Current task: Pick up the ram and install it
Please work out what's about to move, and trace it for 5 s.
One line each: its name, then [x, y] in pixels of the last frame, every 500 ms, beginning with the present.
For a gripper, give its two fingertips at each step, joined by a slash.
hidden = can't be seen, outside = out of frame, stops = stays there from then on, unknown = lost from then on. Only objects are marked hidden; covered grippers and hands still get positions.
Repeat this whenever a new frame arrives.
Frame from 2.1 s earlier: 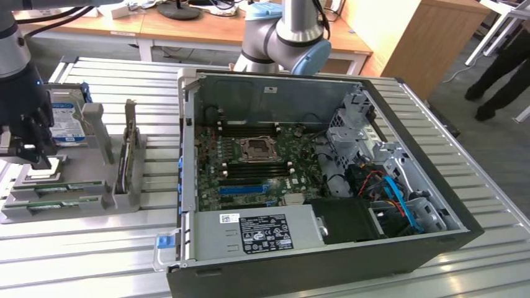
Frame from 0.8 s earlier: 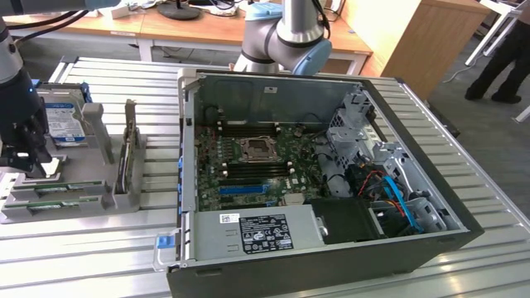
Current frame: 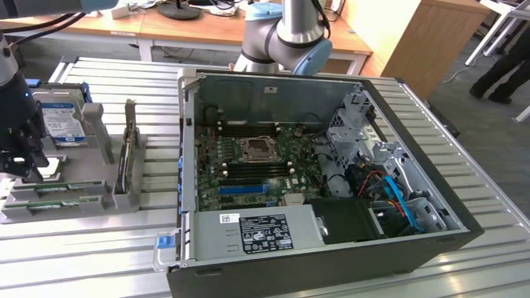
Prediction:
black robot gripper: [16, 179]/[21, 168] [14, 180]/[19, 170] [13, 181]/[18, 171] [13, 182]/[18, 171] [14, 185]/[19, 174] [16, 187]/[21, 177] [18, 190]/[23, 179] [20, 192]/[25, 181] stops

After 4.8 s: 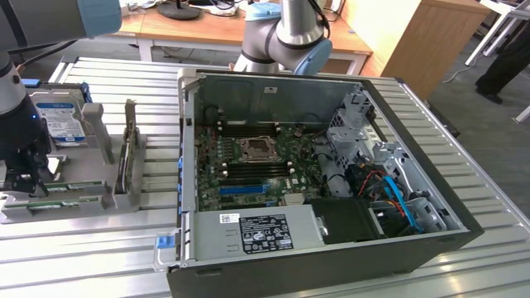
black robot gripper: [22, 194]/[27, 183] [23, 194]/[28, 183] [26, 194]/[30, 184] [29, 194]/[34, 183] [33, 194]/[38, 183] [35, 194]/[40, 183] [36, 195]/[41, 184] [39, 195]/[43, 184] [40, 195]/[45, 184] stops

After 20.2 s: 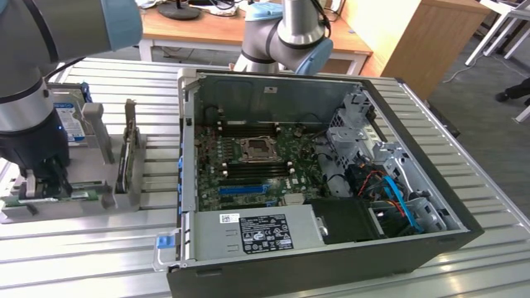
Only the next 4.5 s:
green RAM stick: [49, 198] [47, 195] [45, 193] [44, 190] [43, 188] [40, 184] [38, 180] [36, 176] [34, 172] [33, 169]
black robot gripper: [46, 196]/[47, 193] [44, 193]/[45, 190] [42, 190]/[44, 187] [41, 188]/[42, 185] [39, 185]/[40, 182] [36, 182]/[38, 179] [34, 178]/[35, 175] [31, 174]/[33, 171] [29, 170]/[31, 166] [27, 166]/[29, 162]

